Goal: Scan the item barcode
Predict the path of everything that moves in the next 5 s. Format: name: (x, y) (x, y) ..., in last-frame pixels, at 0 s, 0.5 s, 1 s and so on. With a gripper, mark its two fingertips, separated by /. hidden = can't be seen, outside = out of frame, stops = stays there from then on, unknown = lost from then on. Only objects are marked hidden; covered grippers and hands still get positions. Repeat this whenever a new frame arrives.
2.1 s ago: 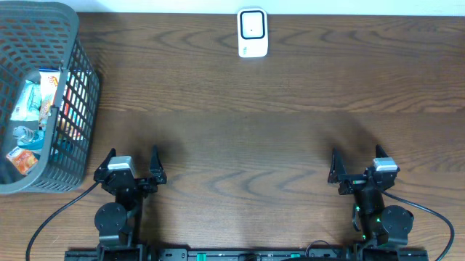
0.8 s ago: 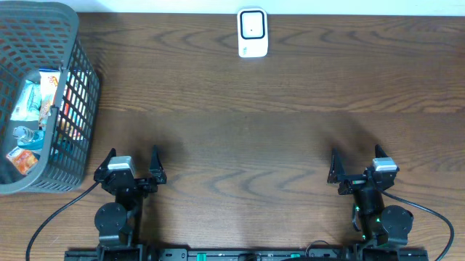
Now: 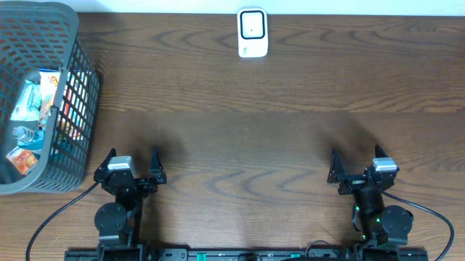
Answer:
robot's left gripper: (116, 149)/(154, 147) (116, 149)/(154, 147) (118, 148)/(156, 147) (130, 145)/(169, 153) (132, 130)/(174, 147) (134, 91)/(176, 111) (31, 67)/(76, 39) outside outside (18, 154)/(21, 116) (35, 152)/(37, 129)

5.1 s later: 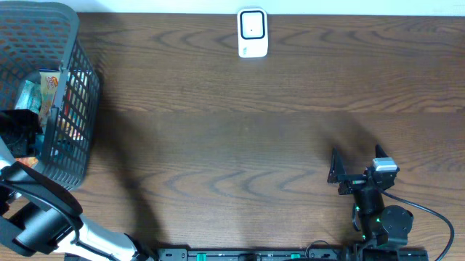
blue mouthwash bottle: (39, 141) (41, 140) (33, 127) (67, 122) (132, 127) (198, 133) (233, 136) (246, 138) stops
robot's left gripper: (36, 152)/(38, 132) (35, 150)/(36, 135) (41, 142)/(42, 128) outside (111, 102)/(119, 89) (192, 116)/(205, 108) (234, 127)/(248, 123) (233, 123)/(250, 120) (225, 119)/(260, 114) (147, 37)/(193, 22) outside/(4, 56)

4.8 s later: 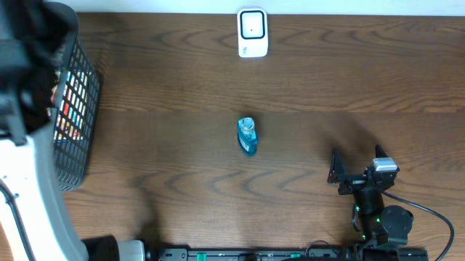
colourful snack bag: (60, 106) (60, 106) (60, 106) (59, 105) (54, 100) (40, 91) (27, 86) (35, 111) (52, 123) stops
robot's left gripper: outside/(27, 19) (10, 127)/(23, 90) (44, 145)/(59, 114) (54, 140)/(63, 120) (57, 127)/(57, 125) outside outside outside (8, 135)/outside (40, 142)/(19, 112) (61, 146)/(45, 121)

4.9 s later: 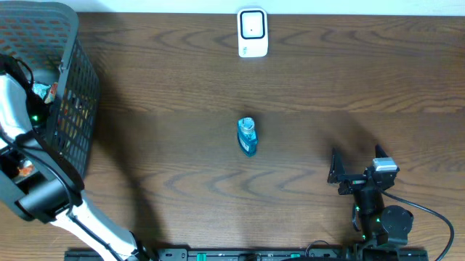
colourful snack bag: (52, 123) (52, 123) (49, 118) (59, 81) (96, 83) (147, 123) (158, 130) (167, 130) (176, 130) (184, 130) (184, 130)
robot's left gripper: (60, 148)/(43, 122) (55, 128)/(53, 124) (45, 122)/(45, 121) outside (107, 91)/(108, 90) (132, 124)/(133, 123) (151, 123)/(152, 122) (172, 113)/(179, 110) (155, 115)/(182, 106) (52, 39)/(97, 9) outside

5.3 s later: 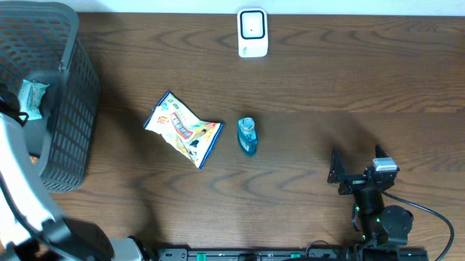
small orange packet: (20, 164) hidden hidden hidden hidden hidden hidden hidden hidden hidden (178, 47)
robot's left gripper: outside (33, 158)/(28, 126) (36, 170)/(32, 142) (39, 176)/(35, 151) (32, 173)/(31, 172) (32, 186)/(28, 161) (22, 185)/(18, 161) (20, 175)/(20, 173) (15, 135)/(15, 132) (13, 54)/(14, 51) (228, 62)/(230, 62)

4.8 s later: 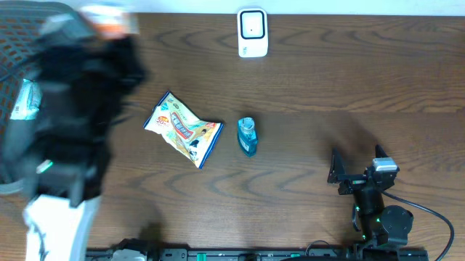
small orange packet: (109, 22) (283, 85) (304, 102) (302, 131) (311, 147) (315, 152) stops
robot's left gripper: (151, 42)/(154, 41) (274, 102)/(276, 102) (296, 117)/(299, 118) (290, 114)/(305, 120) (284, 62)/(302, 70) (14, 45)/(52, 19) outside (16, 127)/(27, 95) (17, 122)/(31, 91) (26, 124)/(39, 98) (33, 110)/(33, 109)

